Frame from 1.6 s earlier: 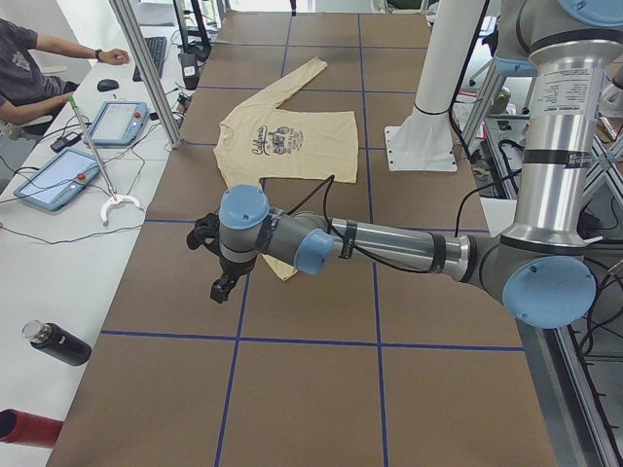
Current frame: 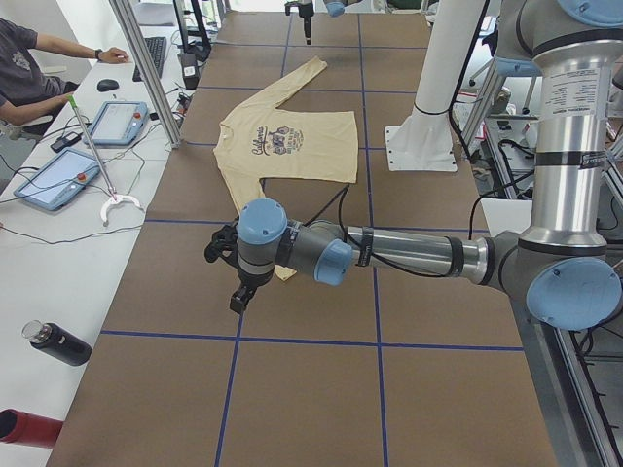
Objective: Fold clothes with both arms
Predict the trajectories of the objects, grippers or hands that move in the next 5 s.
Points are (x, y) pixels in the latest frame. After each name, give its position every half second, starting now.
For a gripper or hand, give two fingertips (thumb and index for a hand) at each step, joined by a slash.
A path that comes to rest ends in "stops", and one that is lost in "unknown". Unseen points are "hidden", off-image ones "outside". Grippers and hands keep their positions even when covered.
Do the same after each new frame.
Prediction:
human hand on the right: (121, 62)/(128, 60) (121, 63)/(129, 61) (122, 63)/(129, 61) (122, 63)/(130, 62) (122, 63)/(130, 62) (121, 63)/(130, 62) (121, 63)/(129, 62) (121, 62)/(128, 61) (112, 67)/(118, 66) (96, 75)/(101, 77) (81, 84)/(83, 87)
robot's left gripper: (242, 307)/(262, 278) (241, 300)/(262, 272) (241, 298)/(261, 270) (241, 298)/(262, 270) (241, 298)/(262, 270) (241, 298)/(262, 270) (245, 298)/(265, 269) (247, 298)/(267, 270) (260, 286)/(276, 257) (273, 290)/(286, 263) (282, 288)/(292, 265)
robot's right gripper: (309, 45)/(310, 38) (317, 58)/(317, 51) (318, 62)/(318, 57) (316, 58)/(316, 58) (286, 64)/(286, 64) (257, 102)/(258, 102) (249, 134)/(249, 134) (239, 148)/(243, 146) (240, 136)/(254, 132) (269, 102)/(280, 99) (280, 85)/(289, 81)

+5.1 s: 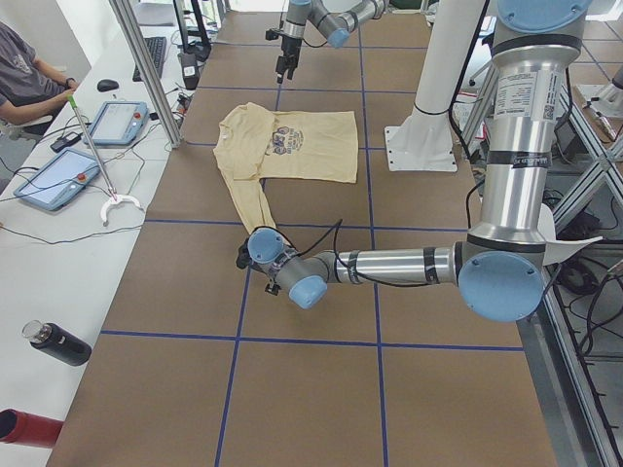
robot's left gripper: (280, 287)/(289, 265) (279, 285)/(287, 267) (281, 283)/(288, 268) (282, 283)/(288, 270) (284, 272)/(284, 272) (272, 226)/(272, 226) (264, 154)/(264, 154) (268, 103)/(268, 103) (274, 88)/(274, 88) (275, 86)/(275, 86) (275, 87)/(273, 73)
robot's right gripper: (280, 84)/(289, 81) (279, 85)/(288, 81) (280, 86)/(289, 82) (281, 88)/(290, 83) (282, 88)/(291, 83) (284, 83)/(292, 78) (288, 74)/(293, 67) (292, 69)/(295, 60) (291, 69)/(294, 60) (291, 69)/(293, 61) (292, 72)/(296, 66)

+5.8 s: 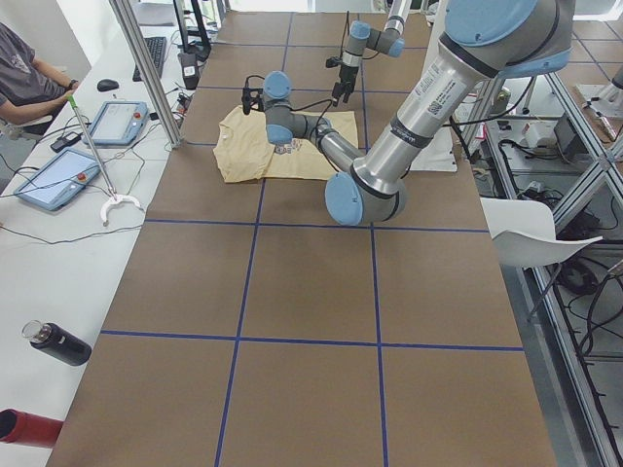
robot's left gripper: (270, 126)/(270, 104) (269, 129)/(269, 106) (269, 130)/(269, 108) (269, 131)/(269, 109) (270, 135)/(270, 113) (300, 162)/(298, 142) (339, 173)/(334, 156) (354, 178)/(348, 163) (357, 183)/(351, 170) (357, 183)/(352, 174) (356, 177)/(355, 177)
robot's right gripper: (331, 105)/(340, 101) (345, 113)/(355, 109) (348, 115)/(356, 111) (350, 114)/(355, 112) (354, 110)/(354, 110) stops

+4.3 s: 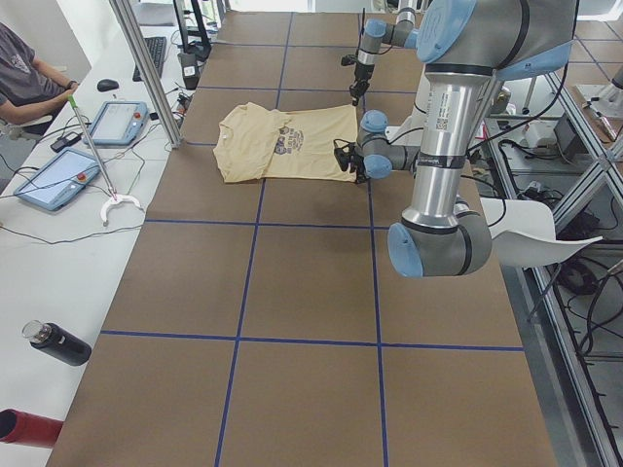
yellow long-sleeved shirt: (284, 143) (284, 142) (285, 141) (292, 139) (308, 139) (298, 141) (288, 143) (284, 143) stops
robot's left gripper: (357, 183)/(351, 172) (356, 181)/(354, 175) (356, 173)/(356, 173) (372, 161)/(372, 161) (391, 148)/(391, 148) (378, 140)/(378, 140) (322, 147)/(322, 146) (286, 157)/(286, 157) (268, 166)/(268, 166) (256, 169)/(256, 169) (252, 172)/(252, 172)
robot's right gripper: (354, 106)/(355, 106) (354, 106)/(355, 106) (354, 106)/(355, 106) (360, 98)/(360, 98) (372, 89)/(372, 89) (358, 84)/(358, 84) (312, 83)/(312, 83) (280, 87)/(280, 87) (263, 99)/(264, 99) (260, 105)/(260, 105) (258, 107)/(258, 106)

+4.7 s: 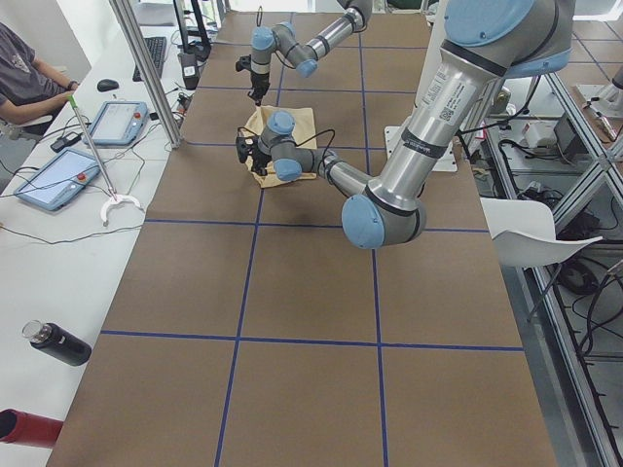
yellow long-sleeved shirt: (281, 145) (281, 145) (281, 145) (281, 145) (281, 145) (281, 145) (281, 145) (281, 145) (296, 138) (313, 130) (320, 127)
robot's left gripper: (254, 170)/(254, 170) (252, 174)/(252, 173) (245, 172)/(244, 165) (246, 165)/(245, 157) (244, 166)/(244, 157) (244, 167)/(243, 159) (244, 168)/(243, 159) (245, 168)/(244, 159) (246, 165)/(245, 157) (253, 153)/(252, 144) (273, 149)/(271, 139)
robot's right gripper: (259, 106)/(259, 106) (256, 107)/(258, 106) (253, 107)/(261, 100) (286, 101)/(296, 97) (303, 106)/(314, 104) (306, 111)/(317, 108) (308, 114)/(317, 111) (312, 113)/(314, 112) (319, 107)/(319, 107) (354, 106)/(354, 106) (374, 101)/(375, 101)

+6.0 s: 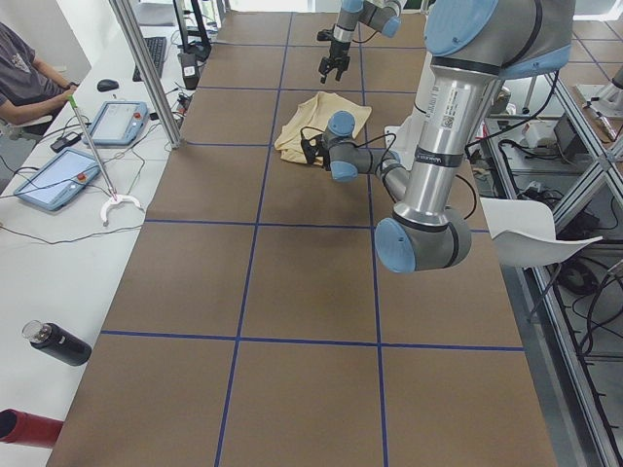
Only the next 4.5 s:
yellow long-sleeved shirt: (319, 128) (319, 128) (319, 128) (319, 128) (314, 133) (304, 142) (294, 148) (289, 151) stops
robot's left gripper: (323, 167)/(319, 156) (331, 167)/(327, 156) (331, 168)/(328, 159) (328, 166)/(327, 164) (306, 163)/(306, 163) (255, 157)/(255, 157) (230, 155)/(230, 154) (230, 153)/(230, 142) stops
robot's right gripper: (323, 84)/(337, 81) (313, 89)/(327, 86) (312, 92)/(325, 88) (312, 93)/(325, 88) (312, 93)/(325, 89) (311, 95)/(324, 91) (306, 102)/(319, 98) (307, 117)/(321, 114) (315, 126)/(330, 123) (322, 130)/(336, 126)

